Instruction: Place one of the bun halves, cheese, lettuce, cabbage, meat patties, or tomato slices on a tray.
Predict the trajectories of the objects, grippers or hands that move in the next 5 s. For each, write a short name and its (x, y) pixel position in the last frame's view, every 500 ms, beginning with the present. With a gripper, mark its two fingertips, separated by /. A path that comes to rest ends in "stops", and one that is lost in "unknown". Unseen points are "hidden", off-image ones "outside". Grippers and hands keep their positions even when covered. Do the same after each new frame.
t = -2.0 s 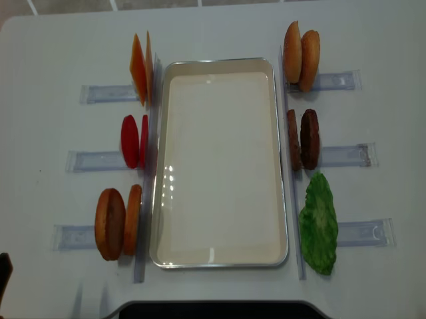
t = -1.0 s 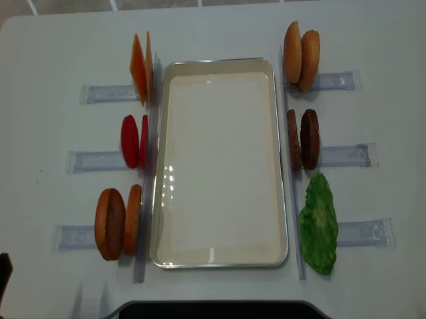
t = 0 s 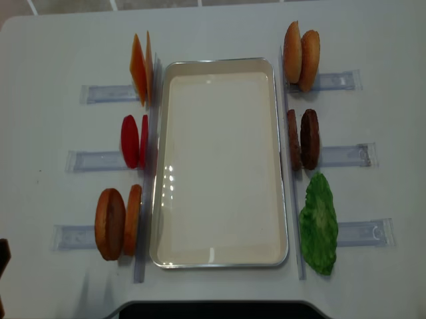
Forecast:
black gripper: (7, 241)/(0, 256) (27, 223)/(6, 238) (57, 182)/(31, 186) (62, 182)/(36, 187) (105, 191)/(83, 194) (135, 213)/(115, 216) (143, 210)/(122, 212) (149, 214)/(128, 214) (148, 217)/(127, 216) (146, 219)/(126, 217) (136, 221)/(126, 220)

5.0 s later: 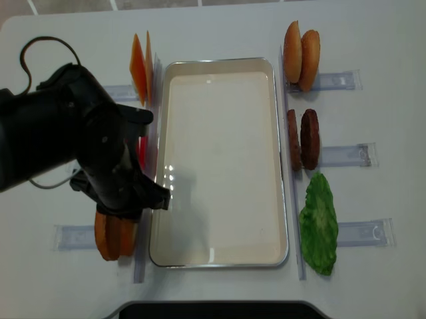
flat bun half: (130, 222) (128, 225) (135, 202) (142, 189) (159, 186) (185, 170) (213, 171) (220, 178) (225, 183) (221, 183) (219, 184)
black gripper: (136, 221)/(126, 219) (133, 223)/(124, 222) (139, 199)/(129, 197) (143, 188)/(133, 187) (157, 188)/(149, 191) (181, 169)/(174, 174) (207, 166)/(202, 172) (214, 172)/(209, 177) (220, 176)/(215, 182) (220, 173)/(210, 185) (217, 174)/(206, 186)

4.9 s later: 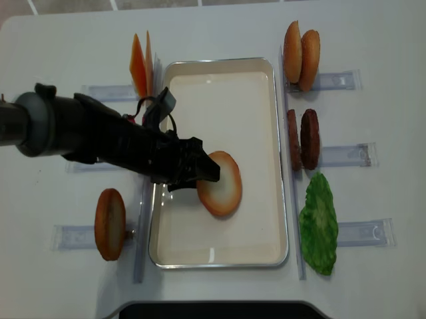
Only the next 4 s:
black gripper: (219, 173)/(208, 186) (209, 174)/(195, 184) (196, 166)/(178, 173) (146, 125)/(122, 124) (107, 119)/(81, 118) (68, 112)/(39, 112) (35, 144)/(8, 148) (25, 227)/(1, 238) (11, 253)/(0, 264)

